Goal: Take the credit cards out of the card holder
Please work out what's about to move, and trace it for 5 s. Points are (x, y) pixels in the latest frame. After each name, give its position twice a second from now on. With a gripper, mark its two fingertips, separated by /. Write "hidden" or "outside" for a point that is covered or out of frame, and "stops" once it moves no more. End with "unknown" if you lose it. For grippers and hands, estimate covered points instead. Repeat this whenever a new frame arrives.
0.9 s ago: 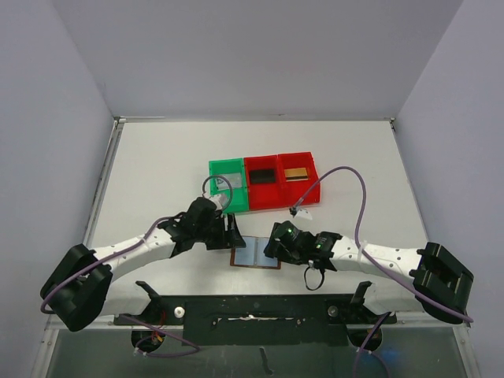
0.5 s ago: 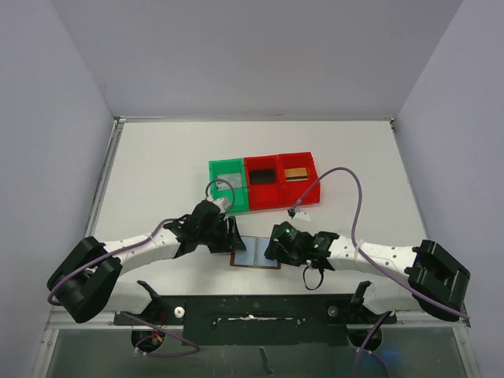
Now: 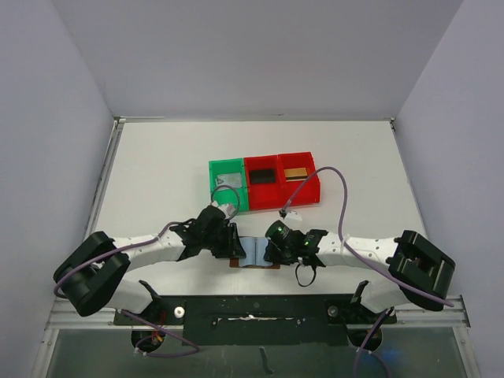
robot's left gripper: (241, 256)/(246, 255) (243, 257)/(245, 256) (229, 250)/(237, 249) (194, 211)/(217, 207) (143, 184)/(171, 175) (148, 185)/(177, 177) (149, 185)/(178, 178) (151, 188)/(179, 181) stops
robot's right gripper: (264, 257)/(269, 258) (263, 256)/(264, 256) (267, 241)/(285, 246) (298, 195)/(326, 198) (317, 158)/(351, 161) (318, 167)/(351, 168) (319, 169)/(352, 171) (321, 173)/(354, 175) (321, 175)/(355, 177) stops

